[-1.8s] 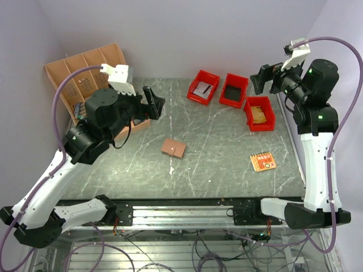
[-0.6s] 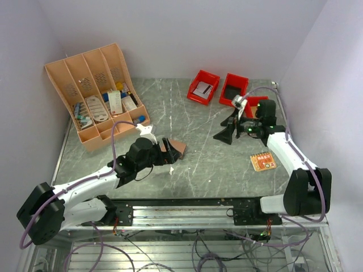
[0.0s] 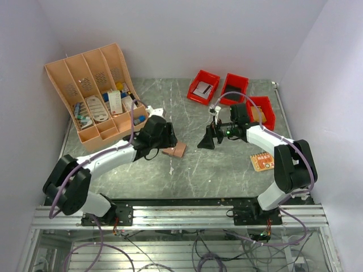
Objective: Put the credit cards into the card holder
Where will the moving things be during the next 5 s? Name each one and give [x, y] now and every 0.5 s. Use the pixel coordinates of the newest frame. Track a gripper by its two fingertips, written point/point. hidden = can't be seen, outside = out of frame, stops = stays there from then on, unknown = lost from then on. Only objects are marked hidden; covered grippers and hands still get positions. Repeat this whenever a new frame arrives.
brown leather card holder: [174, 148] [174, 148] [175, 148] [179, 151] [183, 154] [184, 158] [183, 162] [185, 161] [190, 155] [193, 151] [194, 149]
robot's left gripper: [166, 142]/[177, 141] [168, 149]/[176, 151] [170, 149]/[176, 151] [172, 152]/[172, 152] [185, 152]/[185, 152] [183, 160]/[183, 160] [186, 158]/[186, 158] [186, 157]/[186, 157] [183, 158]/[183, 158] [174, 161]/[183, 164] [170, 150]/[180, 147]
robot's right gripper: [198, 146]/[203, 137] [198, 142]/[204, 134] [198, 143]/[205, 134] [197, 142]/[203, 135] [196, 146]/[202, 140] [193, 154]/[196, 143] [189, 163]/[191, 149] [188, 157]/[189, 149] [192, 146]/[192, 146] [197, 140]/[197, 140] [198, 140]/[199, 140]

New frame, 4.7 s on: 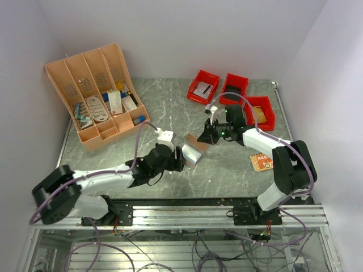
robot's left gripper: [173, 157]/[185, 159] [172, 152]/[181, 147] [173, 135]/[180, 129] [187, 143]/[196, 138] [188, 149]/[200, 143] [182, 155]/[194, 149] [180, 156]/[192, 151] [182, 154]/[192, 150] [181, 157]/[191, 152] [182, 157]/[192, 152] [188, 151]/[196, 147]

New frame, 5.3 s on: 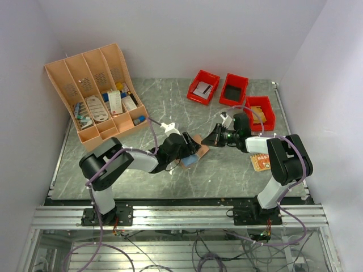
brown leather card holder: [193, 151] [194, 151] [193, 155] [193, 156] [194, 156] [192, 157] [187, 162] [184, 164] [185, 162] [185, 162] [188, 157]
robot's left gripper: [191, 149]/[200, 145] [195, 145]/[203, 143] [198, 144]/[202, 143] [195, 148]/[198, 147] [194, 149]/[197, 148] [191, 150]/[195, 149] [184, 158]/[189, 156] [181, 160]/[186, 159] [186, 157]/[189, 156] [185, 157]/[188, 157] [182, 152]/[189, 153]
robot's right gripper: [202, 142]/[202, 142] [203, 138]/[204, 138] [202, 142]/[202, 142] [201, 138]/[203, 138] [200, 145]/[200, 145] [198, 149]/[198, 149] [197, 150]/[197, 150] [192, 151]/[194, 149] [196, 151]/[199, 147] [195, 153]/[196, 152] [197, 153]/[197, 153]

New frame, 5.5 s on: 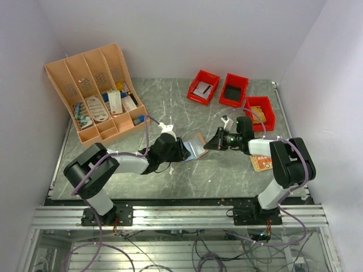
robot's left gripper: [185, 154]/[190, 153] [182, 151]/[184, 151] [180, 150]/[185, 150] [185, 147]/[189, 147] [193, 144]/[197, 144] [194, 143]/[198, 143] [195, 145]/[199, 146] [194, 145]/[198, 145] [192, 147]/[196, 147] stops
robot's right gripper: [204, 147]/[204, 147] [204, 145]/[205, 145] [202, 141]/[206, 141] [203, 138]/[207, 136] [209, 134]/[212, 132] [243, 118]/[243, 118] [260, 112]/[261, 112] [257, 114]/[263, 113] [254, 115]/[259, 114] [241, 118]/[243, 117] [249, 112]/[255, 111]

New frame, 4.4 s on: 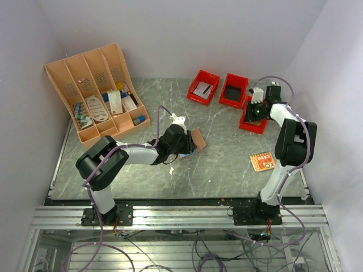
red bin with gold cards: [254, 115] [253, 115] [251, 115] [254, 116] [257, 117] [258, 117] [257, 117] [254, 119] [249, 124] [240, 131] [239, 131]
gold credit card: [254, 118] [253, 118] [251, 117] [254, 118] [257, 119] [258, 120] [257, 120] [255, 122] [249, 126] [240, 133] [239, 133]
robot's left gripper: [192, 147]/[196, 147] [191, 147]/[196, 148] [191, 147]/[196, 147] [191, 147]/[196, 147] [191, 147]/[196, 147] [192, 146]/[196, 147] [192, 146]/[196, 147] [192, 146]/[197, 146] [193, 146]/[197, 146] [196, 146]/[200, 147] [210, 145]/[214, 146]
robot's right gripper: [244, 120]/[246, 120] [248, 113]/[252, 112] [249, 110]/[255, 111] [250, 111]/[257, 111] [255, 111]/[264, 111] [253, 113]/[262, 113] [253, 117]/[256, 117] [247, 127]/[247, 127] [232, 130]/[232, 130] [233, 125]/[235, 123] [235, 127]/[242, 121]

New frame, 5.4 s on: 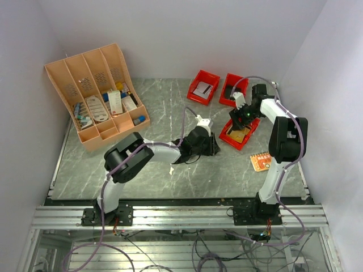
gold credit card: [239, 134] [238, 134] [239, 134] [238, 134] [237, 136] [238, 136] [240, 137] [241, 138] [242, 133] [242, 127] [232, 128]
robot's left gripper: [216, 149]/[220, 150] [220, 148]/[224, 149] [222, 148]/[226, 149] [222, 148]/[226, 148] [223, 146]/[227, 147] [223, 147]/[227, 147] [222, 146]/[226, 147] [222, 146]/[226, 146] [220, 145]/[224, 146] [216, 143]/[221, 144] [192, 135]/[198, 135]
robot's right gripper: [233, 129]/[241, 123] [232, 131]/[238, 126] [231, 130]/[235, 126] [231, 131]/[238, 127] [232, 133]/[236, 129] [230, 129]/[233, 127] [229, 133]/[231, 131] [234, 135]/[234, 134] [243, 121]/[244, 121] [240, 120]/[240, 120] [227, 125]/[227, 125]

